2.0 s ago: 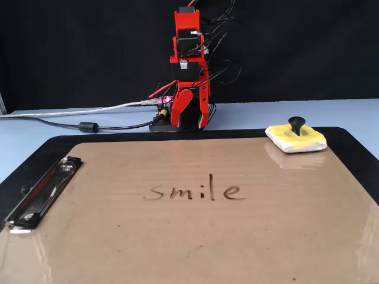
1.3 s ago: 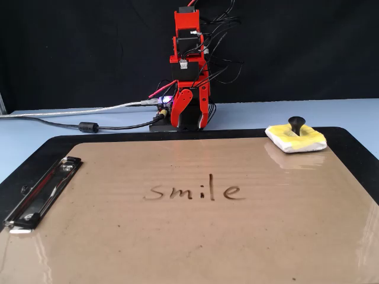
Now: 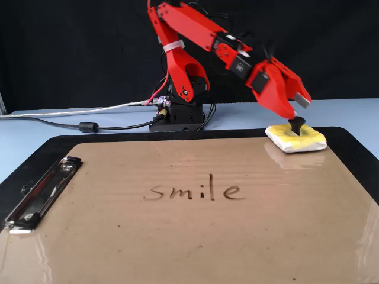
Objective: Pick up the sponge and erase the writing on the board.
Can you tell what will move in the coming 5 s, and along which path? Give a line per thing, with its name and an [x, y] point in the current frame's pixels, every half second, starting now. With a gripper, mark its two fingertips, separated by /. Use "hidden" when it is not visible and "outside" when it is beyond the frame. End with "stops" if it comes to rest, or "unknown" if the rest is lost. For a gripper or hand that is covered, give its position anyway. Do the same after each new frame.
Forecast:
yellow and white sponge with black knob: [296, 137] [296, 137] [297, 138] [295, 139] [253, 155] [191, 165] [163, 172] [157, 178] [151, 183] [168, 185] [184, 189]
red robot gripper: [293, 118]/[308, 106] [296, 129]/[309, 117] [296, 137]/[307, 127] [297, 139]/[305, 130] [251, 153]/[267, 149] [183, 162]/[202, 163] [151, 170]/[170, 173] [143, 178]/[159, 180] [134, 186]/[149, 188] [154, 190]/[169, 191] [172, 195]/[187, 195]

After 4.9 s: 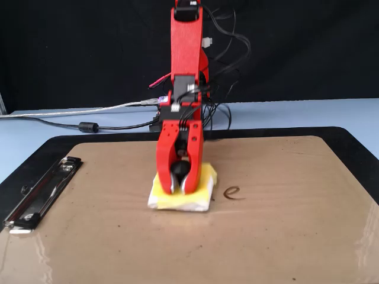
yellow and white sponge with black knob: [182, 186] [190, 200] [205, 180] [215, 175] [224, 170] [233, 166] [262, 149] [285, 135] [295, 136] stops
red robot gripper: [171, 193]/[185, 193] [179, 205]/[195, 204] [198, 185]/[213, 183] [210, 180]/[224, 178] [221, 175]/[234, 173] [233, 170]/[245, 167] [270, 152]/[279, 147] [299, 137]/[306, 130] [310, 139]/[319, 131] [280, 138]/[300, 125] [187, 128]/[215, 124]

